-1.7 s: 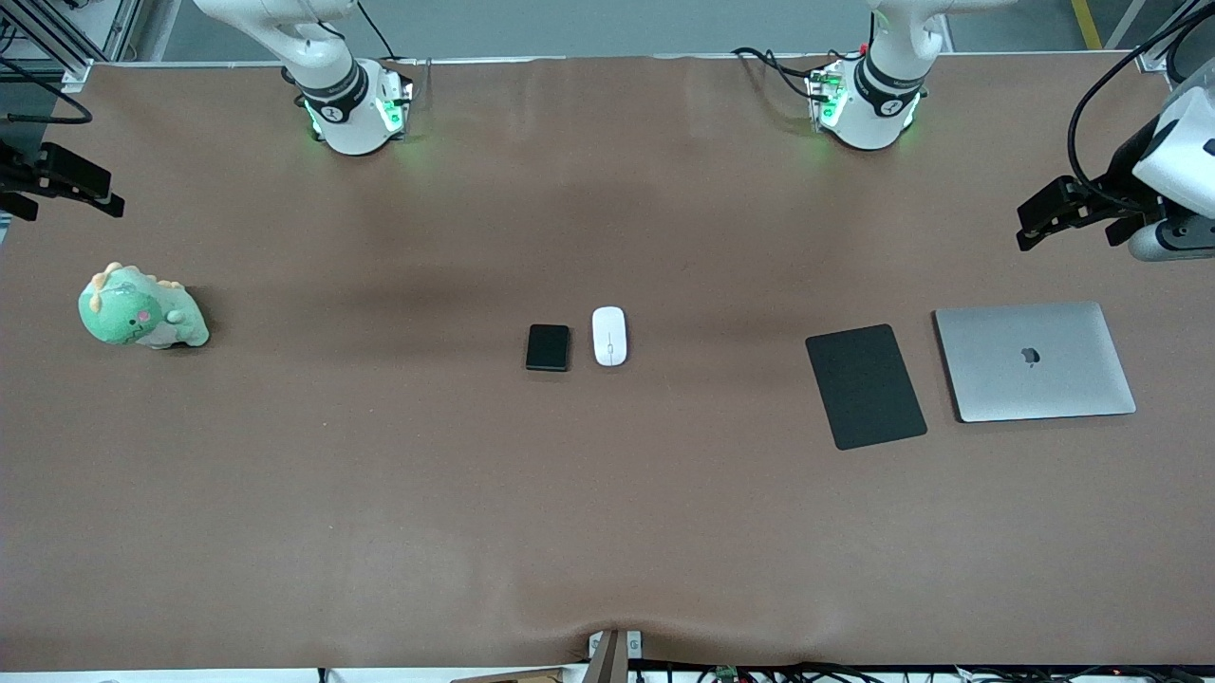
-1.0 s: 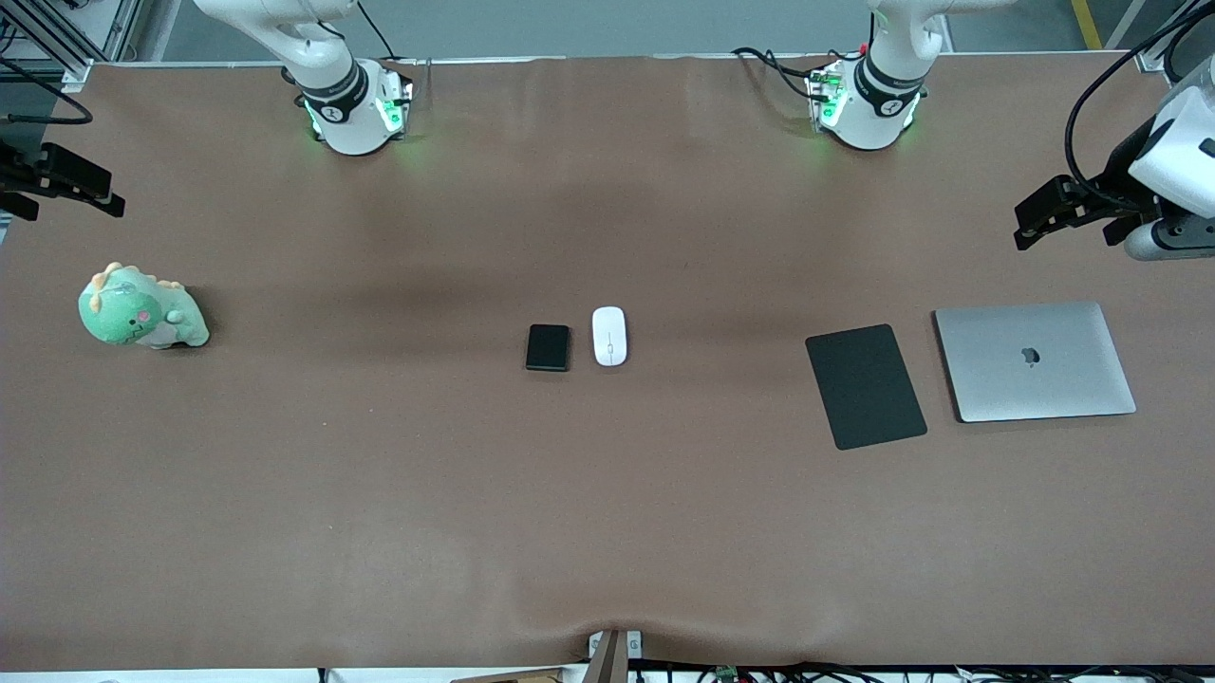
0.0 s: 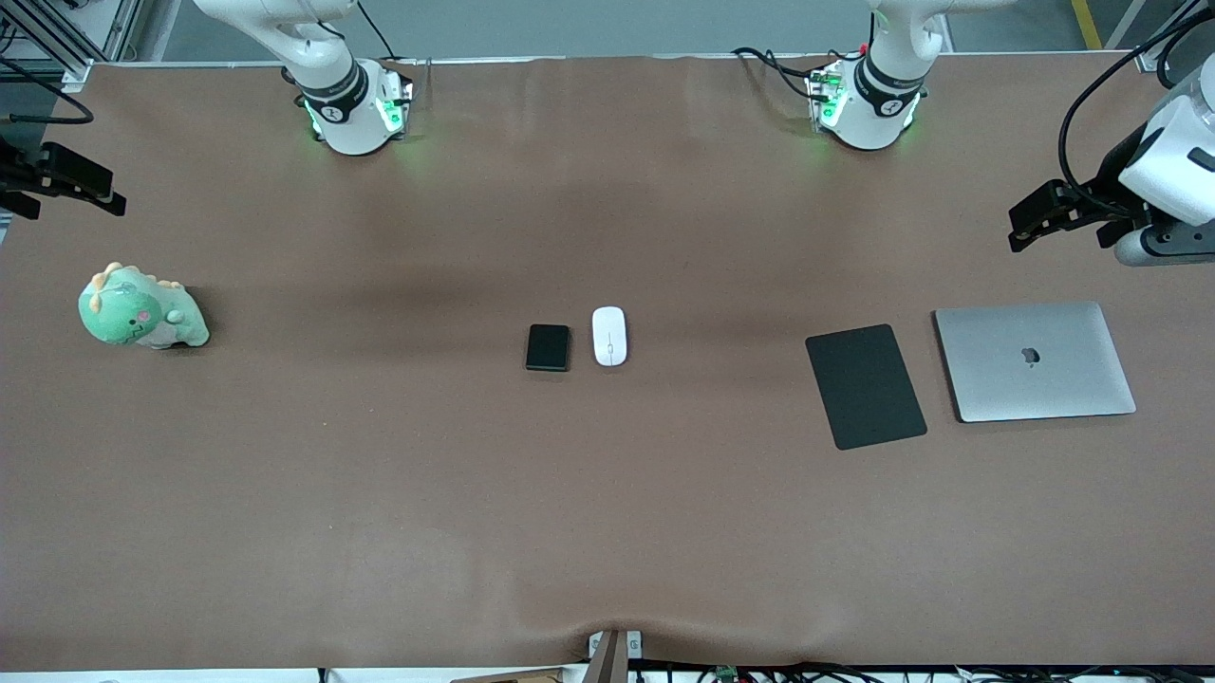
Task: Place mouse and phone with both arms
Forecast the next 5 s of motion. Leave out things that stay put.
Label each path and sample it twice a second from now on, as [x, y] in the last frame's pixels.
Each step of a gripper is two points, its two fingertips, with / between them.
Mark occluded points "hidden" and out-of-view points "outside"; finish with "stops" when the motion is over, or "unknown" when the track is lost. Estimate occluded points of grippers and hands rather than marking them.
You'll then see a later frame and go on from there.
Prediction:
robot's left gripper: [1016, 245]/[1097, 241] [1017, 245]/[1099, 241] [1017, 245]/[1098, 241] [1010, 247]/[1091, 243] [933, 277]/[1010, 278] [804, 301]/[873, 300] [707, 323]/[769, 319] [631, 332]/[685, 325] [596, 332]/[645, 326] [586, 336]/[634, 330] [589, 341]/[633, 337]

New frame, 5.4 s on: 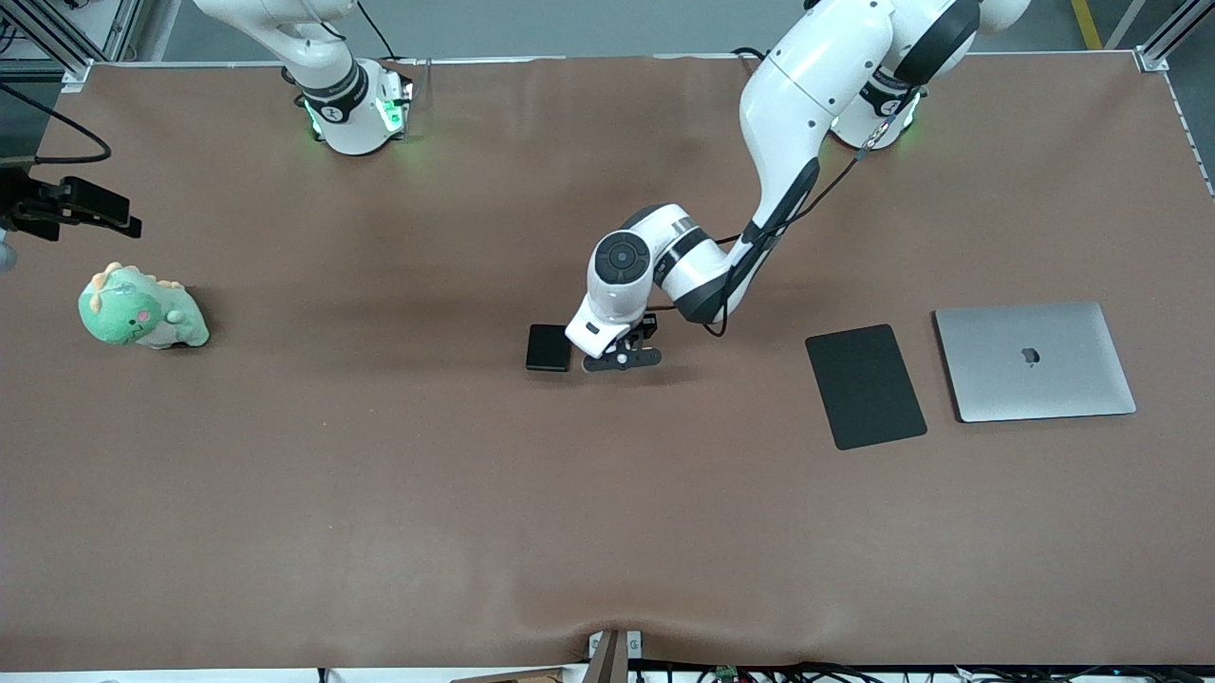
white computer mouse: hidden hidden hidden hidden [823, 386] [858, 388] stops
robot's left gripper: [595, 343]/[628, 339] [596, 357]/[627, 353] [643, 379]/[679, 374] [716, 390]/[754, 387] [827, 406]/[865, 402] [843, 400]/[876, 395] [847, 393]/[878, 388] [846, 392]/[877, 387] [850, 392]/[881, 388] [849, 403]/[898, 396] [876, 406]/[933, 399]
robot's right gripper: [62, 233]/[138, 230] [107, 246]/[180, 240] [188, 248]/[258, 242] [264, 274]/[329, 272] [340, 299]/[403, 301] [403, 317]/[463, 319] [441, 341]/[497, 343] [488, 351]/[540, 351] [515, 351]/[564, 352] stops

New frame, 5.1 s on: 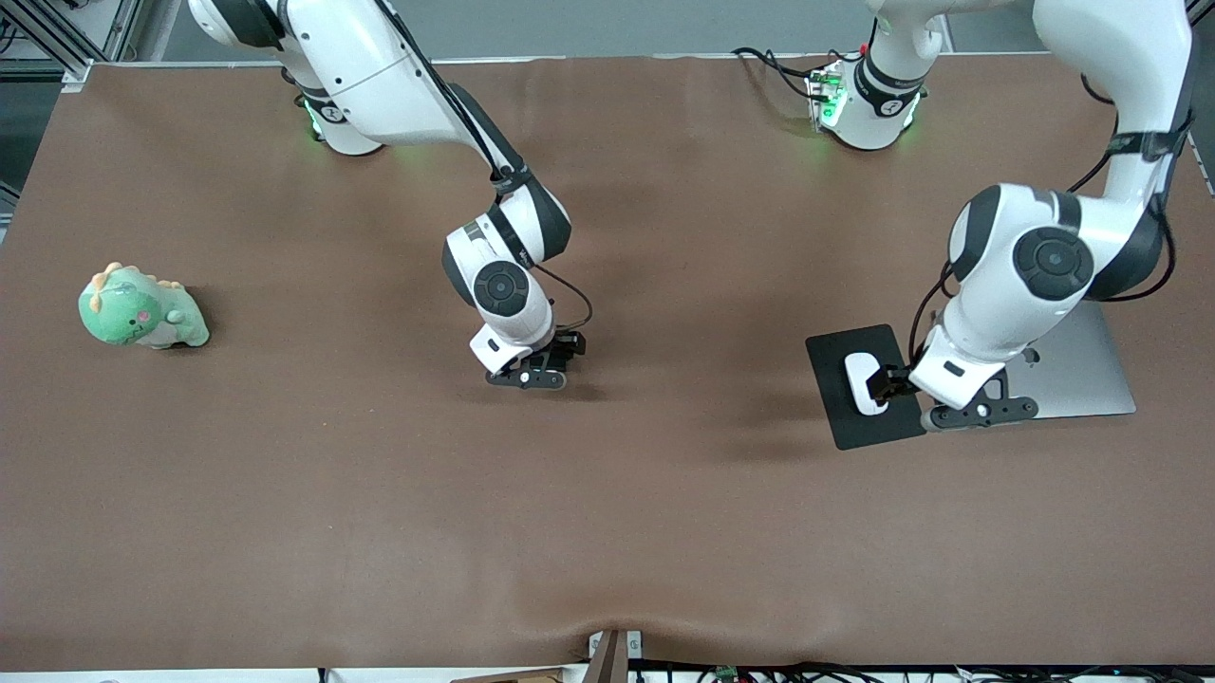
small black phone: [549, 347] [548, 347] [511, 352] [452, 343] [385, 329] [324, 320] [298, 315] [302, 315] stops
robot's left gripper: [880, 402]/[939, 395] [912, 364]/[982, 356] [942, 326]/[1019, 314] [954, 282]/[1034, 269] [957, 275]/[1036, 263] [959, 274]/[1038, 263] [998, 268]/[1081, 262] [1002, 245]/[1085, 240] [1011, 242]/[1093, 235] [1005, 251]/[1085, 244] [1003, 254]/[1083, 248]
robot's right gripper: [524, 350]/[570, 352] [527, 350]/[566, 352] [492, 353]/[532, 360] [417, 347]/[459, 355] [364, 331]/[405, 336] [307, 324]/[345, 326] [278, 319]/[315, 319] [285, 317]/[321, 316] [286, 315]/[325, 315] [275, 318]/[319, 317] [242, 338]/[289, 336]

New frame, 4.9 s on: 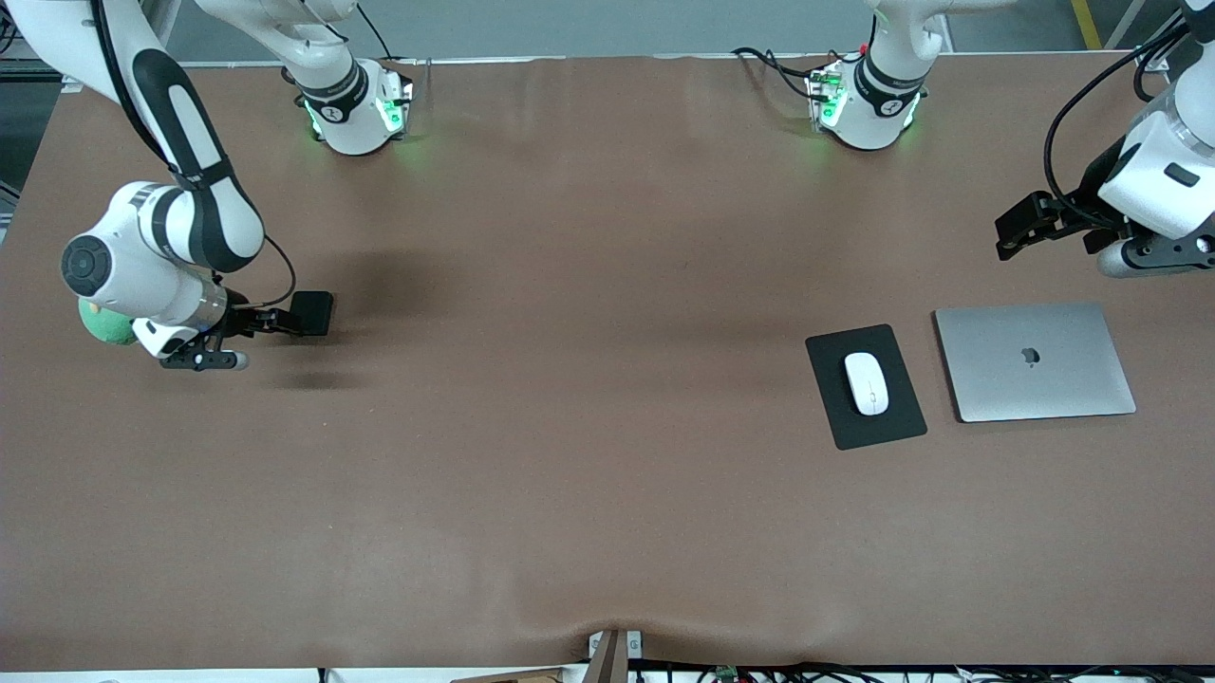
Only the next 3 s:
robot's right gripper: [252, 333]/[298, 332] [200, 336]/[250, 334] [136, 316]/[190, 315] [77, 284]/[139, 276] [38, 260]/[108, 250] [32, 214]/[113, 207] [25, 208]/[108, 203]

